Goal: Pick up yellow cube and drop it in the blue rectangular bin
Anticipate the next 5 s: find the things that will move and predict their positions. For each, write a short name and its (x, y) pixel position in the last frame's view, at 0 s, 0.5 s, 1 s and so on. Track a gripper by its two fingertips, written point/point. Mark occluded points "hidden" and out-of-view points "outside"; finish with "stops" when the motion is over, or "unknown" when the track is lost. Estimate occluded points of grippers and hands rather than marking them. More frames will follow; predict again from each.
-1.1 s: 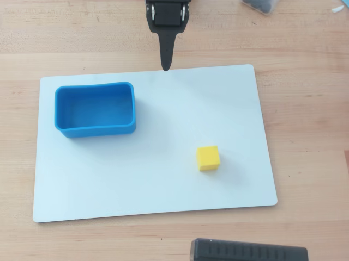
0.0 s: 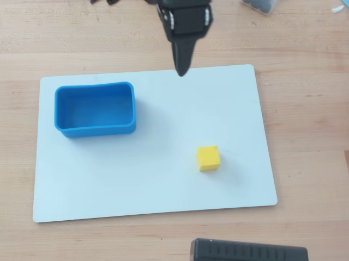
yellow cube: (208, 158) (208, 158) (208, 158) (208, 158) (208, 158) (208, 158) (208, 157) (208, 154) (193, 140) (163, 125) (129, 109)
gripper: (182, 75)/(182, 75) (208, 117)/(208, 117) (223, 160)/(224, 162) (210, 146)/(213, 160) (207, 143)/(210, 163) (207, 143)/(210, 163) (205, 143)/(207, 162) (207, 149)/(208, 161) (203, 136)/(204, 148) (130, 107)/(125, 118) (103, 86)/(96, 95)

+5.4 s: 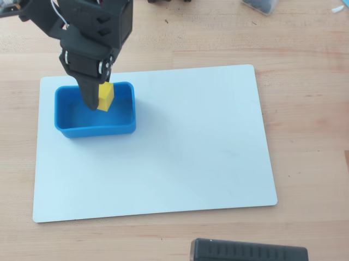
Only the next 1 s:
yellow cube: (102, 96) (110, 116) (110, 116)
gripper: (102, 94)/(96, 104) (113, 88)/(105, 100) (168, 71)/(167, 72)

